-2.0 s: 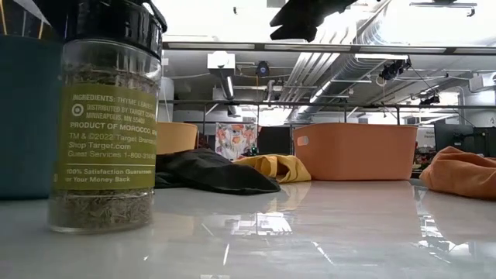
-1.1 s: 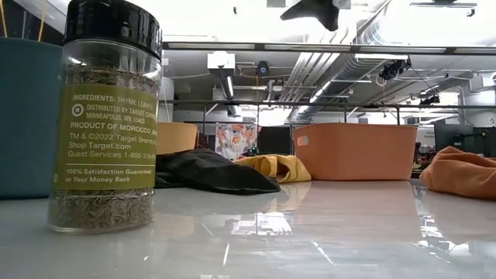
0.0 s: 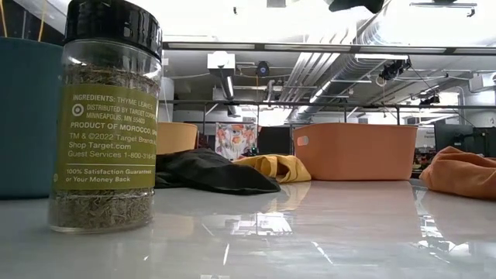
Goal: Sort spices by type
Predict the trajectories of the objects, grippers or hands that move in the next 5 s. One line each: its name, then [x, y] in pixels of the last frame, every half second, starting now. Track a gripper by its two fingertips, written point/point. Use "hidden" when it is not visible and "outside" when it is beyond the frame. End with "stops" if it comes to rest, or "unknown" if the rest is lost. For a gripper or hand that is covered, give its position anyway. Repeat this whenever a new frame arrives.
thyme jar with green label and black lid: [107, 116] [107, 116] [106, 116] [110, 106] [135, 64] hidden hidden hidden hidden hidden hidden
robot's left gripper: outside [181, 49]/outside [166, 82]/[81, 47] [158, 81]/[96, 54] [168, 6]/outside outside outside outside outside outside [83, 33]/[105, 8]

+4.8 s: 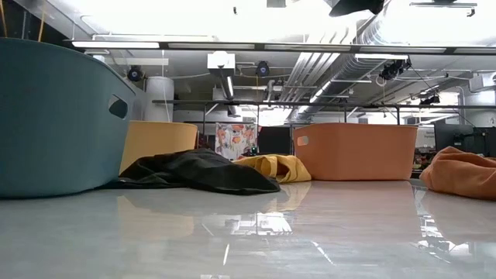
robot's left gripper: [0, 33]/[27, 3] [142, 61]/[143, 61] [152, 96]/[152, 96] [131, 102]/[131, 102] [138, 104]/[138, 104] [147, 88]/[147, 88] [202, 27]/[202, 27] [145, 27]/[145, 27] [138, 38]/[138, 38] stops
robot's right gripper: outside/[330, 17] outside/[328, 17] [312, 12]/[324, 30] [311, 15]/[322, 33] [311, 15]/[322, 33] [311, 15]/[322, 33] [311, 14]/[322, 33] [310, 13]/[324, 34] [394, 42]/[395, 44] [359, 59]/[359, 59] [372, 70]/[372, 70]

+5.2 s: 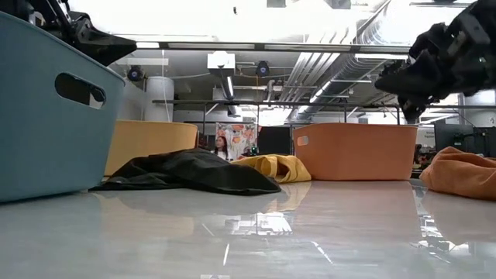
robot's left gripper: [138, 40]/[138, 40] [138, 40]/[138, 40] [128, 29]/[128, 29] [125, 25]/[125, 25] [125, 27]/[125, 27] [122, 50]/[122, 50] stops
robot's right gripper: [375, 82]/[375, 82] [387, 125]/[387, 125] [390, 76]/[390, 77] [391, 69]/[391, 70] stops

